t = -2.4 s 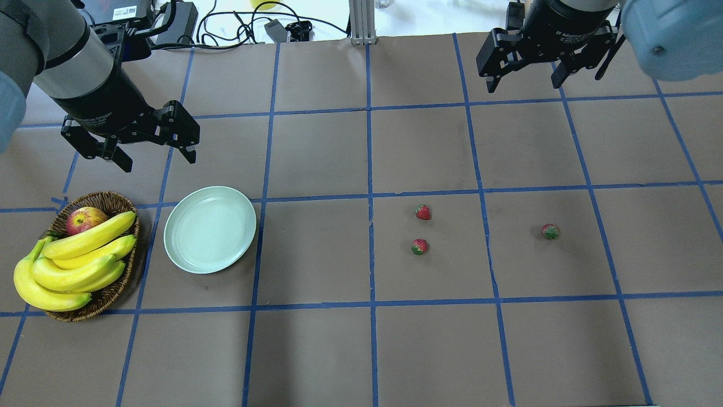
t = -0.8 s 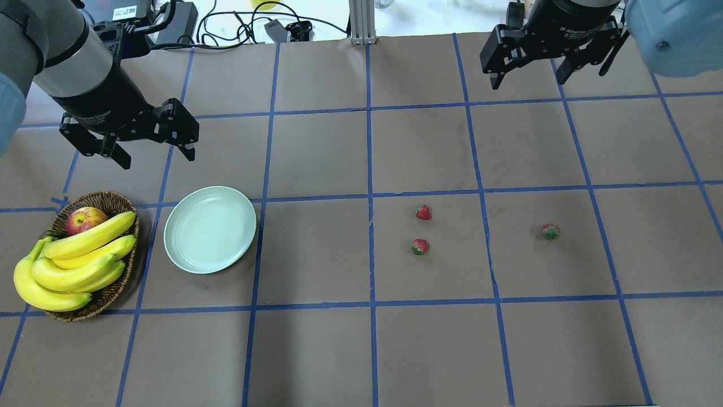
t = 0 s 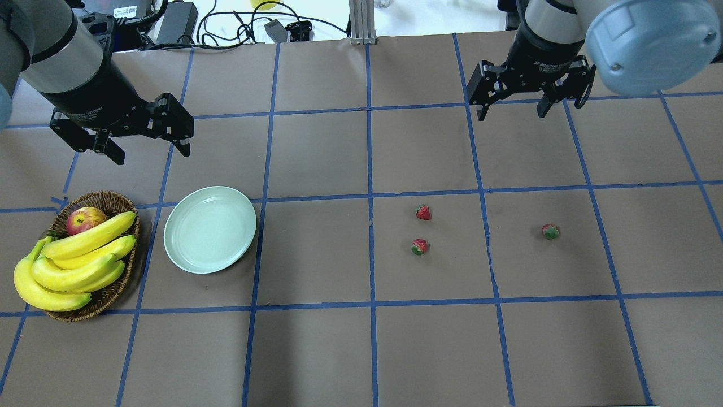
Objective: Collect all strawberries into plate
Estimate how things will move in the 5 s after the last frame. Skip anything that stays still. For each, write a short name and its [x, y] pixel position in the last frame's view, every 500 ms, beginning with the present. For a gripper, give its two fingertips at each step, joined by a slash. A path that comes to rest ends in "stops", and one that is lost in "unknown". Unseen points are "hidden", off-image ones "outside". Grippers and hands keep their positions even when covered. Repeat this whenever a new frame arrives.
red strawberry: [419, 246] [419, 246] [419, 246] [420, 246] [420, 246] [421, 246] [388, 241] [340, 234] [302, 234] [272, 254] [267, 258]
robot's left gripper: [126, 160]/[186, 152] [123, 160]/[184, 151] [125, 163]/[185, 155] [125, 166]/[186, 157] [126, 163]/[187, 154] [124, 165]/[185, 156] [124, 166]/[185, 157] [125, 165]/[186, 156] [125, 165]/[185, 156] [124, 165]/[184, 156] [137, 176]/[195, 167]
robot's right gripper: [480, 118]/[535, 116] [452, 161]/[500, 162] [459, 195]/[504, 195] [422, 212]/[464, 214] [406, 243]/[445, 244] [405, 249]/[438, 250] [403, 241]/[417, 242] [338, 230]/[353, 233] [292, 233]/[307, 236] [291, 222]/[330, 227] [360, 194]/[402, 197]

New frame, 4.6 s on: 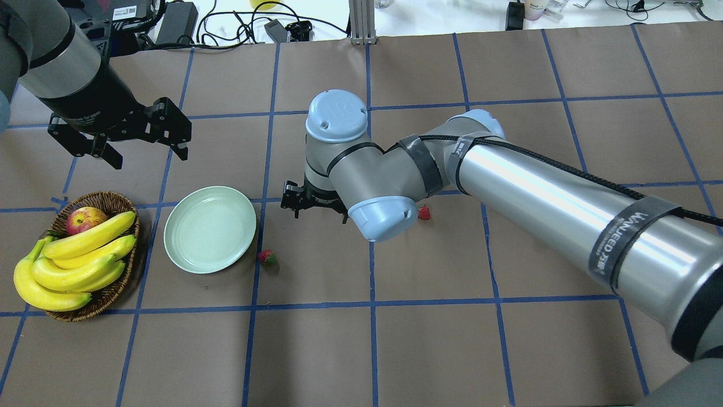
red strawberry: [423, 213] [423, 213] [423, 213] [423, 213] [423, 213] [411, 210] [377, 221] [328, 250] [334, 257] [338, 257] [340, 257]
robot's left gripper: [124, 165]/[184, 156] [147, 184]/[204, 173] [219, 235]/[267, 216] [243, 276]/[280, 244] [252, 273]/[280, 239] [251, 277]/[274, 246] [254, 281]/[275, 253] [266, 271]/[272, 263] [270, 259]/[270, 259] [260, 265]/[275, 245] [249, 276]/[273, 243]
robot's right gripper: [300, 214]/[342, 220] [374, 195]/[416, 198] [412, 209]/[450, 211] [404, 215]/[432, 218] [410, 215]/[435, 218] [413, 211]/[427, 213] [360, 217]/[375, 221] [318, 252]/[332, 255] [321, 257]/[337, 261] [353, 220]/[395, 229] [464, 205]/[508, 207]

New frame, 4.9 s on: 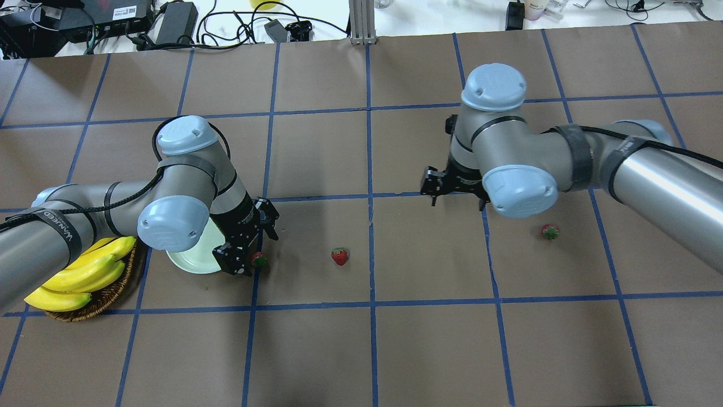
red strawberry: [260, 260] [260, 260] [260, 260] [260, 260] [260, 260] [259, 258] [249, 247] [225, 226] [208, 226] [204, 232] [204, 232]
red strawberry with green top: [550, 232] [550, 232] [550, 232] [550, 232] [522, 219] [433, 218] [366, 223] [345, 231] [325, 248] stops
robot's left gripper: [250, 274]/[274, 241] [248, 278]/[272, 245] [240, 280]/[263, 249] [242, 280]/[264, 250] [246, 279]/[263, 256] [252, 273]/[261, 262] [256, 256]/[265, 244] [231, 231]/[242, 219] [202, 235]/[213, 224] [193, 237]/[221, 209] [239, 217]/[273, 189]
robot's right gripper: [437, 203]/[480, 208] [519, 220]/[560, 217] [530, 236]/[567, 232] [542, 239]/[560, 237] [523, 228]/[538, 227] [416, 219]/[431, 222] [340, 227]/[353, 233] [326, 229]/[340, 237] [321, 217]/[352, 235] [375, 195]/[418, 205] [416, 146]/[472, 147]

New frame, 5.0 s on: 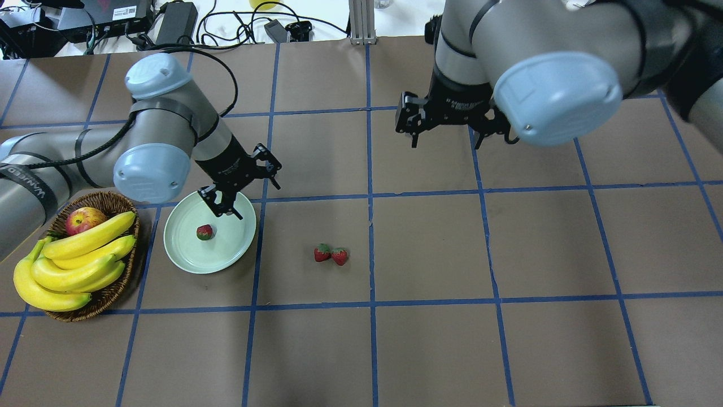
red strawberry: [340, 257] [340, 257] [340, 257] [340, 257] [340, 258] [327, 232] [285, 200] [226, 199] [225, 204] [239, 210] [239, 210]
red strawberry with green top: [323, 252] [323, 252] [323, 252] [323, 252] [326, 252] [313, 227] [271, 195] [214, 193] [210, 199] [215, 203] [215, 203]
robot's left gripper: [241, 217]/[274, 189] [288, 229]/[326, 207] [311, 247]/[351, 235] [314, 257]/[353, 248] [322, 259]/[348, 253] [321, 244]/[346, 237] [272, 198]/[297, 192] [206, 196]/[230, 190] [192, 213]/[223, 205] [171, 193]/[213, 182] [133, 153]/[183, 143]
robot's right gripper: [417, 144]/[473, 146] [485, 91]/[547, 84] [505, 85]/[570, 79] [510, 84]/[577, 83] [505, 94]/[571, 94] stops

